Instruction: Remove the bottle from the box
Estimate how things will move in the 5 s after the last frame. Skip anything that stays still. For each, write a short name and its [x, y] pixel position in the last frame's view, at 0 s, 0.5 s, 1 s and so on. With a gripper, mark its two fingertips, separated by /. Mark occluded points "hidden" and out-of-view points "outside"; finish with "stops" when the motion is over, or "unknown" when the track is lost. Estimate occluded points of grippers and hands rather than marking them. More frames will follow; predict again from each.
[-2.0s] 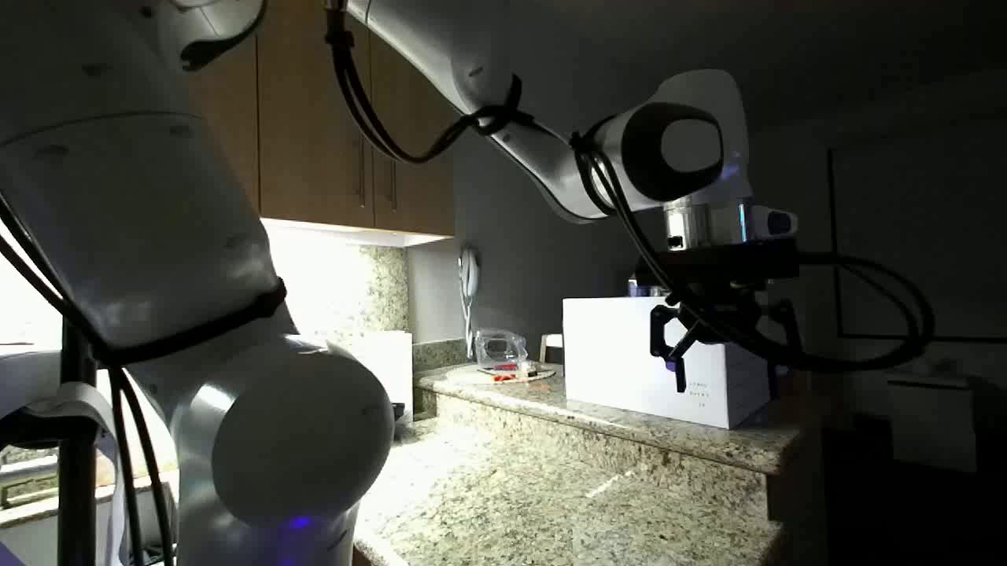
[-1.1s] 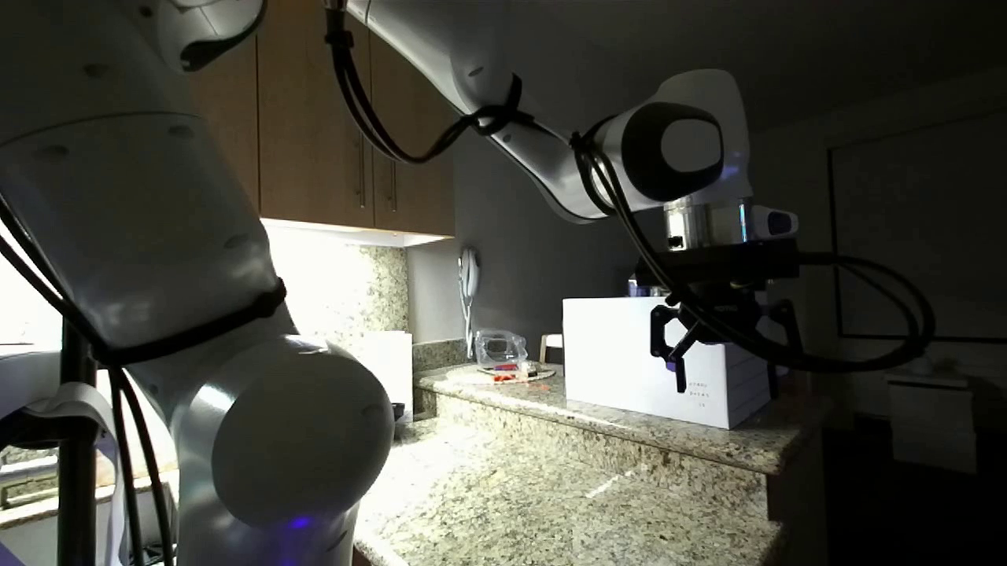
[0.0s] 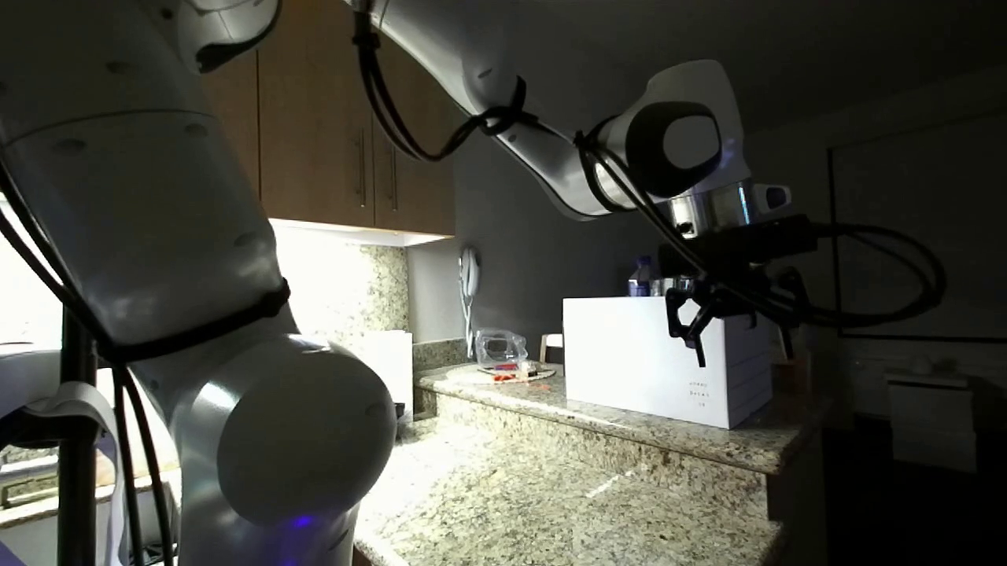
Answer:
black two-finger gripper: [702, 366]/[790, 360] [662, 318]/[725, 313] [659, 258]/[718, 249] [643, 234]/[695, 223] [642, 248]/[686, 237] [646, 259]/[690, 248] [658, 279]/[703, 268] [670, 260]/[716, 246] [675, 253]/[720, 239] [680, 265]/[719, 254] [681, 267]/[702, 261]

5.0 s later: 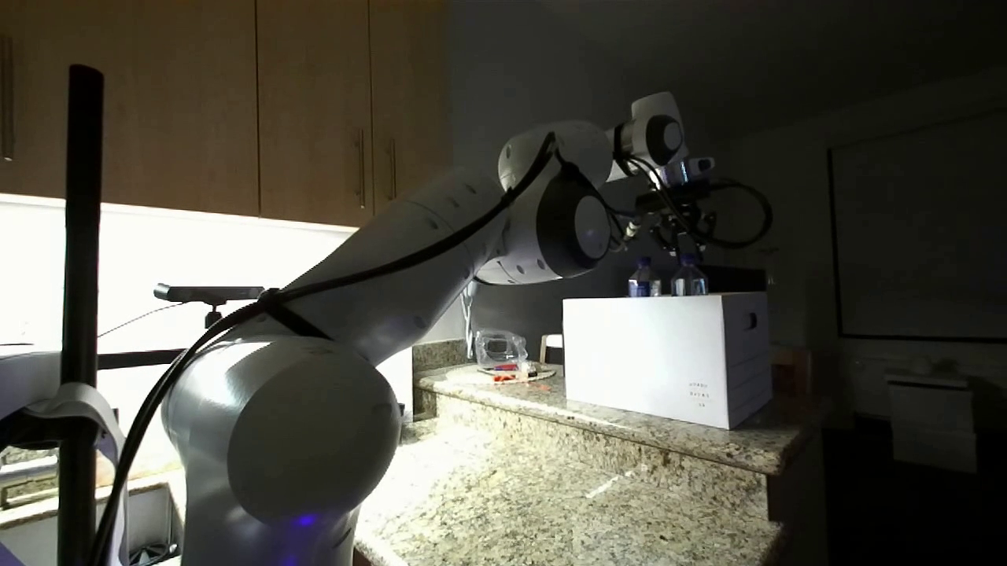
clear water bottle with blue cap: [689, 292] [691, 292] [688, 292] [684, 292] [684, 292] [684, 292] [684, 292] [689, 292] [689, 292] [683, 287] [682, 269]
black two-finger gripper: [681, 267]/[702, 261] [686, 266]/[698, 261] [683, 267]/[694, 263] [672, 251]/[681, 248] [676, 246]/[699, 241] [670, 254]/[713, 245] [669, 267]/[710, 258] [676, 267]/[696, 262] [675, 267]/[694, 263] [668, 262]/[688, 258] [667, 244]/[686, 239]

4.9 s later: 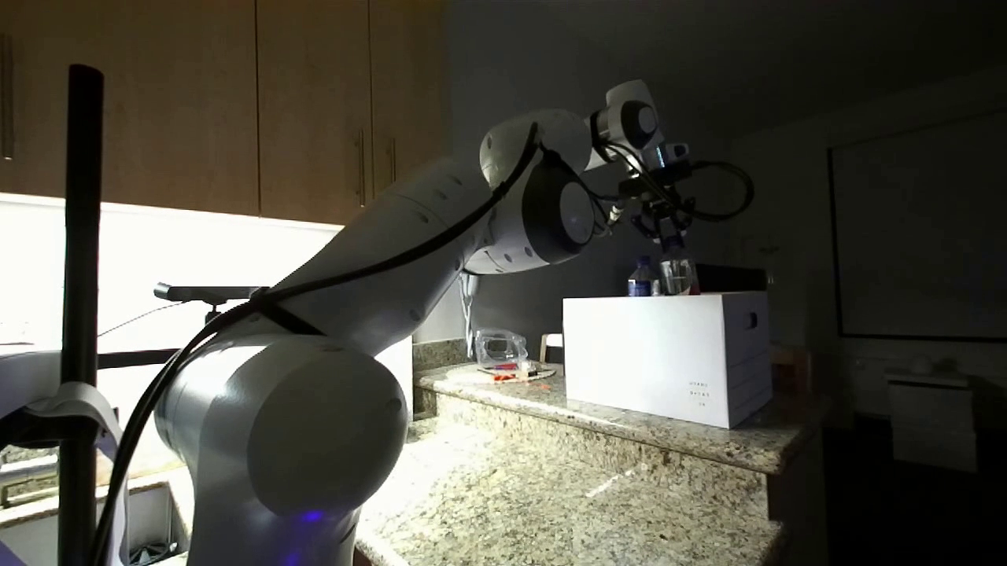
clear water bottle with blue cap: [680, 275] [689, 253] [687, 231] [672, 210] [645, 213] [622, 234] [606, 254] [580, 267] [546, 278] [516, 271] [499, 278]
black two-finger gripper: [666, 250]/[684, 245] [671, 228]/[690, 222] [667, 203]/[687, 197] [653, 179]/[672, 173] [626, 179]/[646, 174] [608, 200]/[628, 198] [599, 222]/[619, 222] [578, 236]/[598, 239] [548, 247]/[566, 252] [514, 241]/[533, 245] [497, 248]/[516, 253]

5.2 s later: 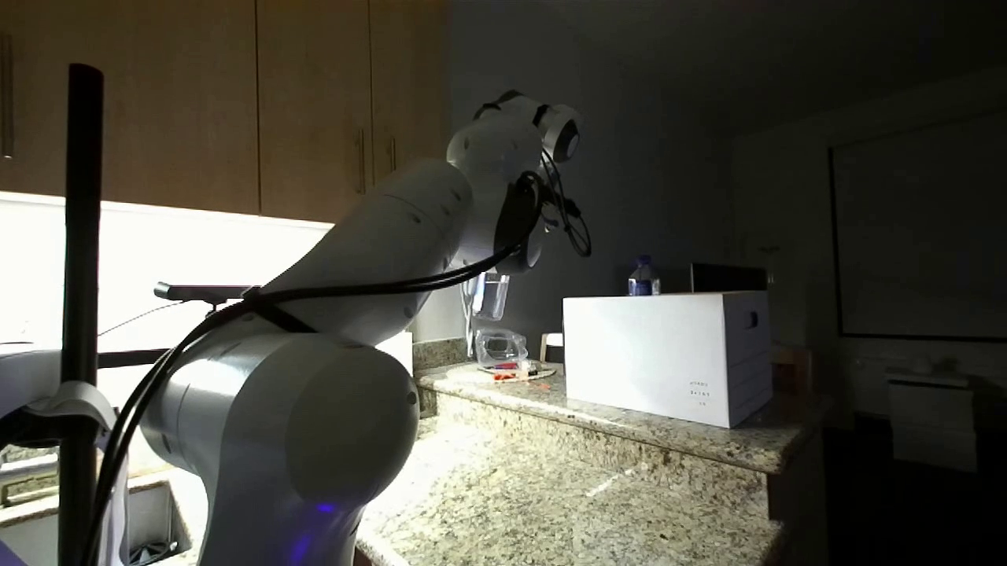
clear water bottle with blue cap: [494, 283] [496, 290] [491, 303] [481, 320] [478, 335] [495, 348] [510, 359] stops
black two-finger gripper: [493, 253]/[511, 258] [494, 260]/[513, 264] [485, 275]/[503, 277] [471, 294]/[489, 293] [466, 311]/[483, 308] [484, 323]/[502, 321] [500, 333]/[519, 332] [496, 335]/[526, 337] [498, 312]/[531, 314] [500, 284]/[537, 283] [503, 255]/[542, 252]

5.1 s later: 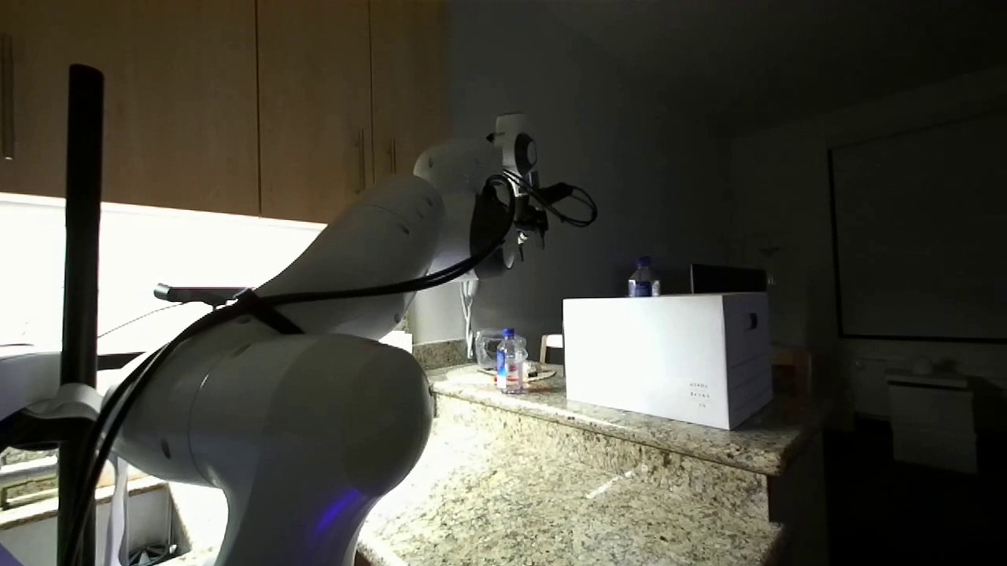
black two-finger gripper: [503, 252]/[543, 248] [536, 244]/[575, 241] [568, 237]/[608, 234] [591, 244]/[631, 241] [596, 272]/[637, 270] [607, 262]/[647, 253] [619, 251]/[657, 236] [625, 255]/[662, 241] [624, 265]/[661, 253] [635, 269]/[654, 263] [637, 271]/[649, 268]

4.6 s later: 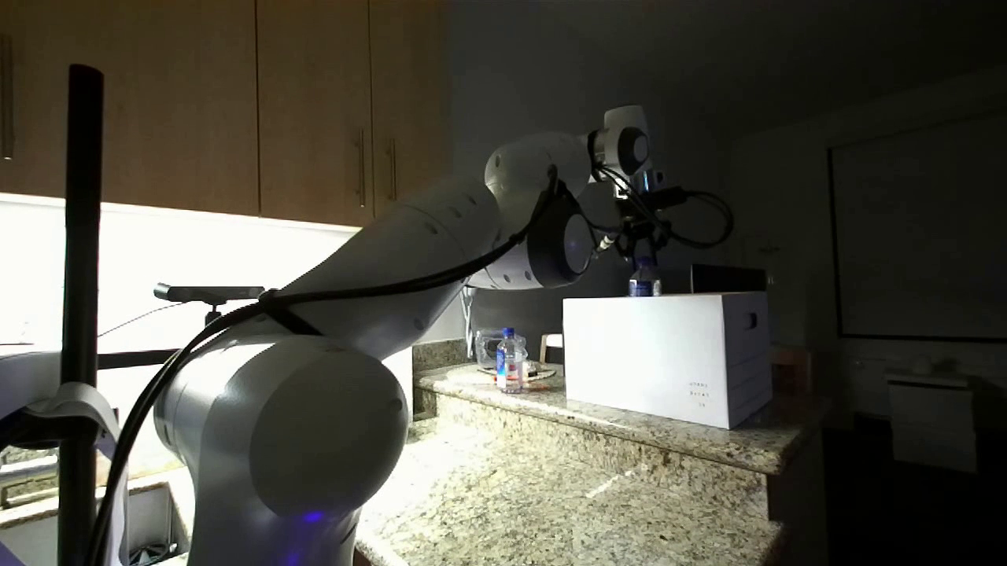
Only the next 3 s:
water bottle with blue cap and blue label: [644, 292] [655, 295] [666, 297] hidden hidden hidden hidden
black two-finger gripper: [637, 269]/[653, 264] [637, 271]/[648, 268] [636, 273]/[644, 271] [629, 270]/[648, 266] [617, 265]/[652, 261] [594, 254]/[636, 256] [578, 221]/[623, 221]

